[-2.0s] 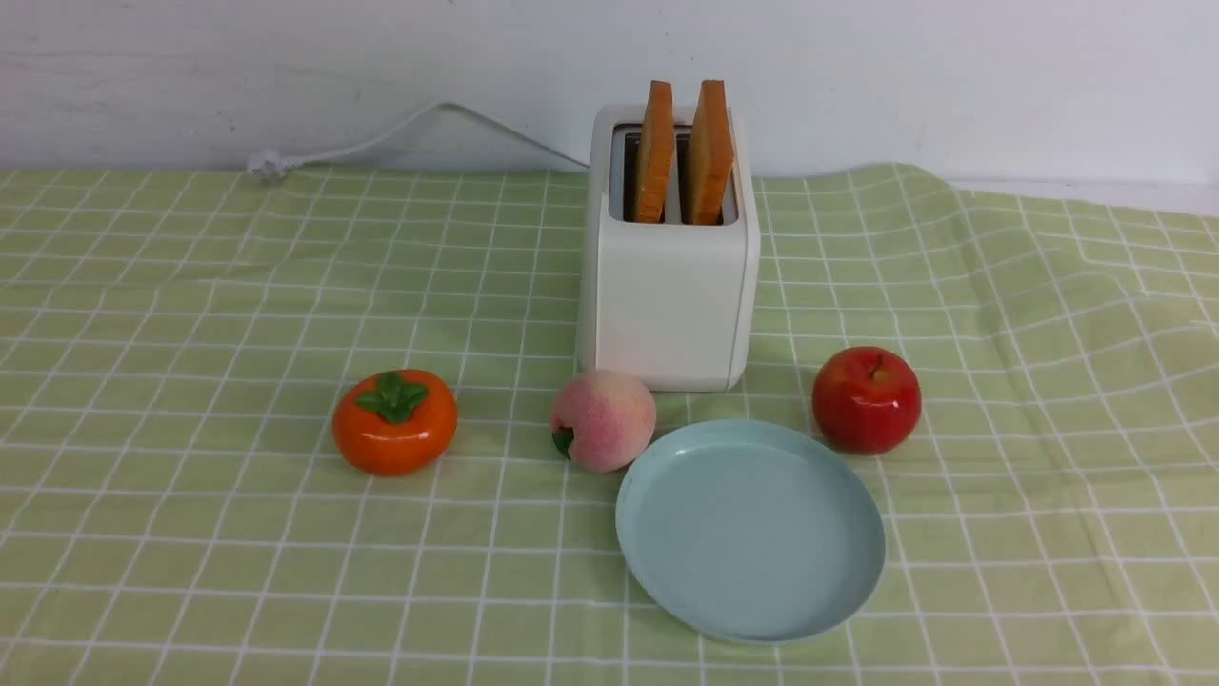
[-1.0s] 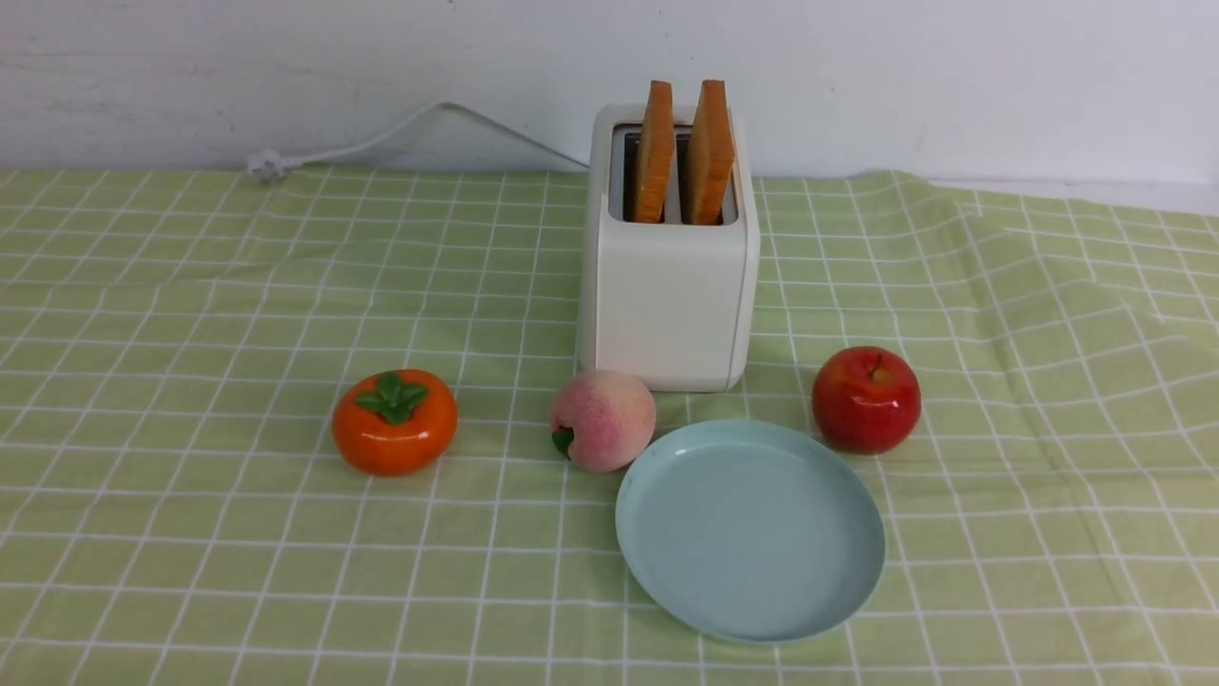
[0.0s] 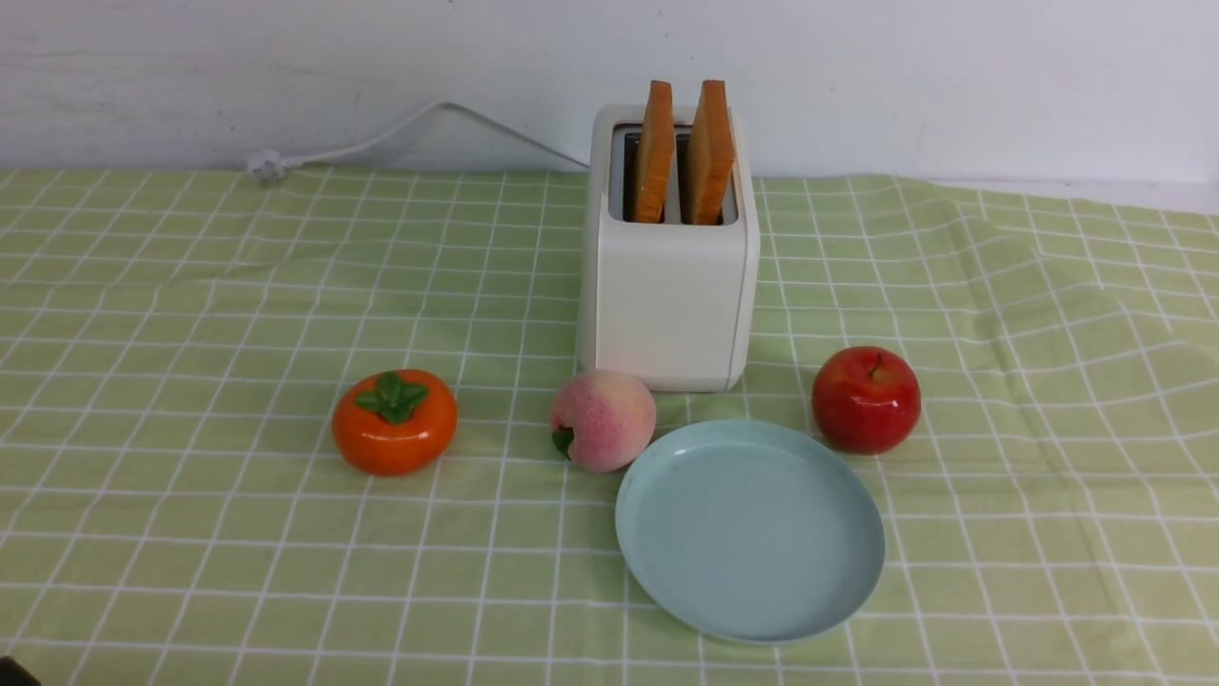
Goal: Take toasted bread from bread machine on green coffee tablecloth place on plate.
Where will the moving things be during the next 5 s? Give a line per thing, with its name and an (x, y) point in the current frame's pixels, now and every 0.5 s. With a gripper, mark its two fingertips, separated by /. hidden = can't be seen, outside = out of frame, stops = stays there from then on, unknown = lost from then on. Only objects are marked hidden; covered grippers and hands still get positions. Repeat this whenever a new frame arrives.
toasted bread slice: (653, 162) (653, 162) (653, 162) (653, 162) (653, 162) (653, 162) (653, 162) (648, 162) (648, 137) (683, 34) (797, 237)
robot's left gripper: outside outside (43, 542)/(43, 542) (197, 387)/(197, 387) (537, 195)/(537, 195) (645, 114)/(698, 123) (640, 126)/(703, 137) (642, 130)/(678, 136) (647, 116)/(664, 119) outside (737, 260)/(758, 261)
robot's right gripper: outside outside outside outside outside (1188, 427)/(1196, 424) (1194, 386)/(1203, 383) (1190, 407)/(1199, 403) (1188, 411)/(1199, 407) (1191, 409)/(1201, 405) outside

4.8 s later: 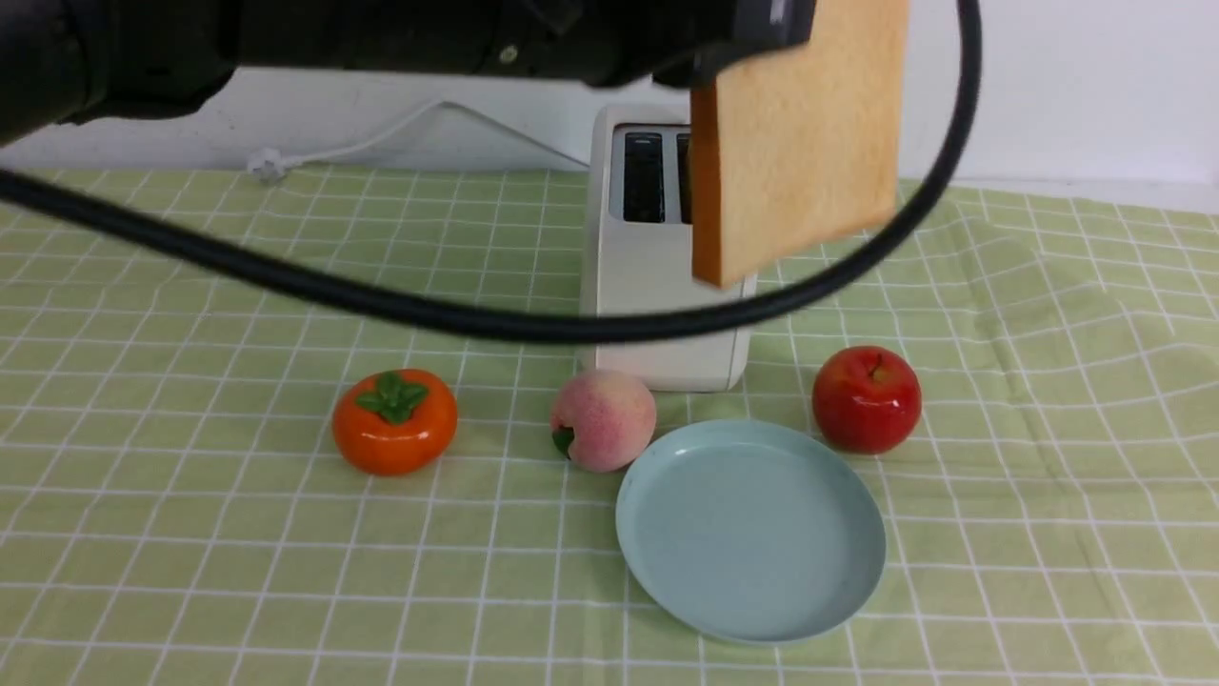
toasted bread slice: (800, 126) (792, 405) (786, 500) (789, 502) (782, 510) (765, 509) (755, 517) stops
robot's left gripper: outside (764, 392)/(782, 391) (763, 419)/(780, 416) (773, 409)/(790, 406) (768, 440)/(784, 438) (728, 429)/(800, 429) (694, 160)/(746, 173) (477, 243)/(477, 243) (300, 434)/(300, 434) stops
robot's right gripper: outside outside outside outside outside outside outside (1168, 506)/(1171, 505) (827, 277)/(832, 276) (699, 146)/(761, 142) (681, 154)/(724, 149)

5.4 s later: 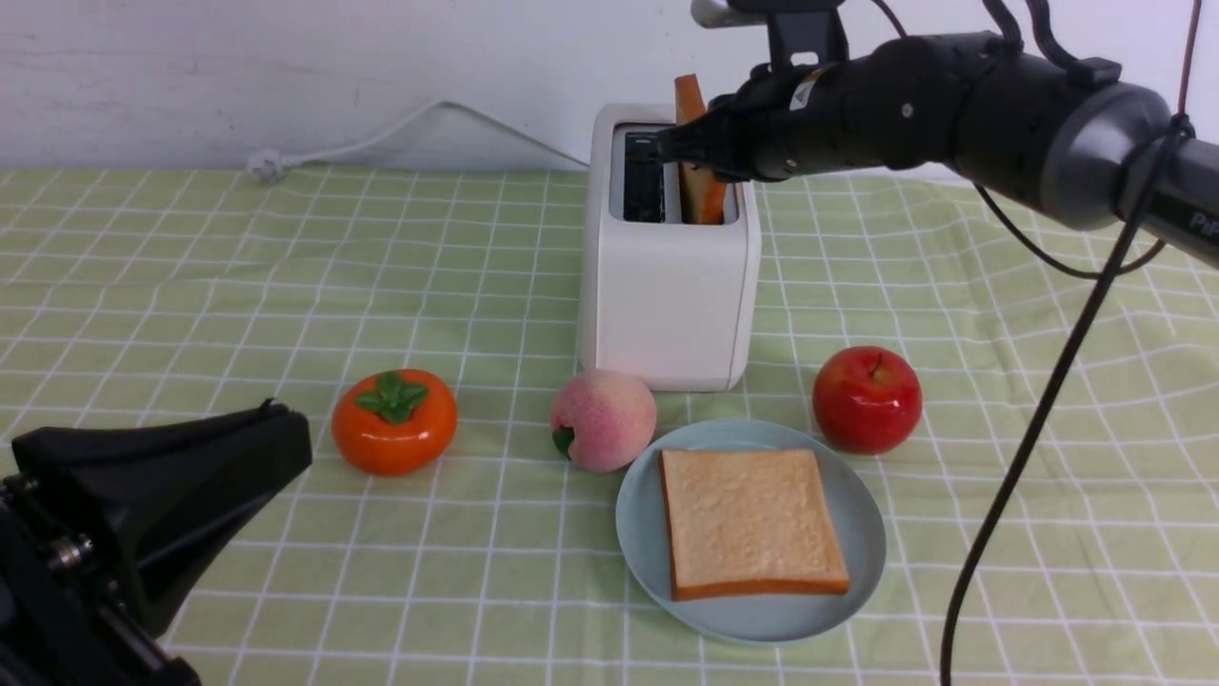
toasted bread slice: (699, 158) (813, 225) (889, 333) (730, 487) (724, 497) (747, 524) stops
robot's left gripper: (299, 432)/(299, 432) (300, 434)/(300, 434) (309, 457)/(309, 457) (311, 461)/(311, 461) (311, 461)/(311, 461) (311, 461)/(311, 461) (233, 450)/(233, 450) (176, 673)/(176, 673) outside stops
robot's right gripper: (695, 149)/(710, 147) outside (932, 298)/(950, 293) (749, 404)/(761, 406) (761, 426)/(776, 431) (845, 355)/(892, 349) (1137, 351)/(1138, 351) outside outside outside outside

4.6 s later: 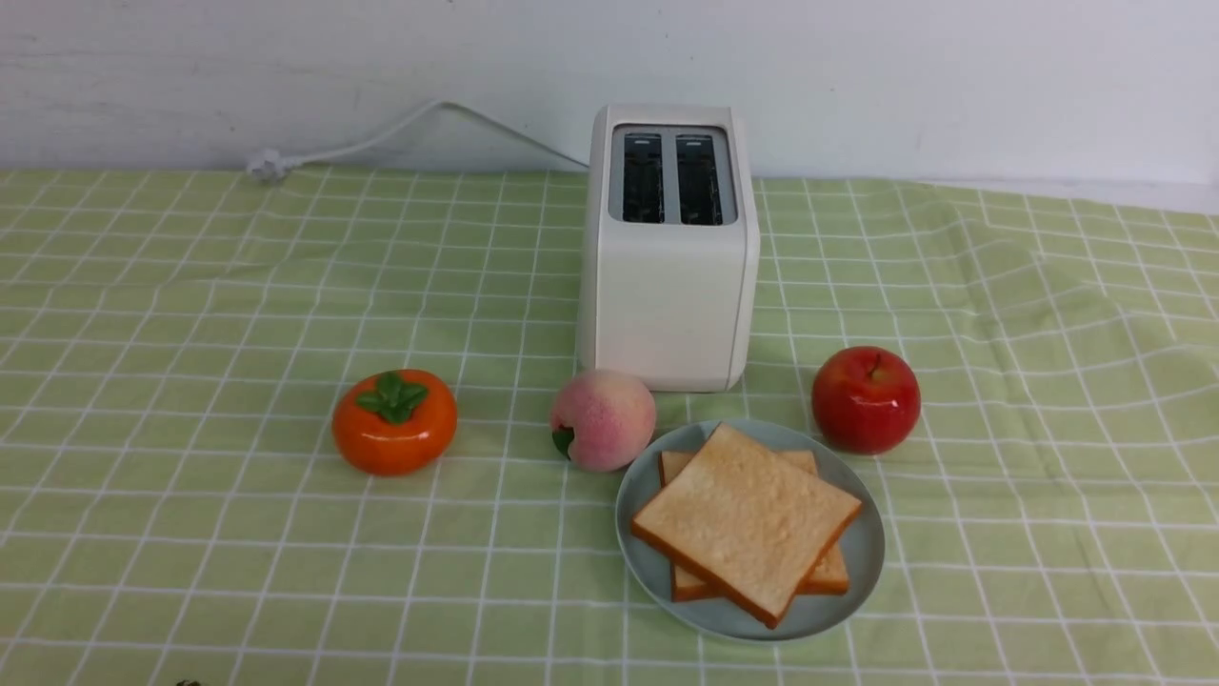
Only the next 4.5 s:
robot's left gripper: outside outside outside outside (185, 682)/(189, 684) (20, 654)/(20, 654) outside stops

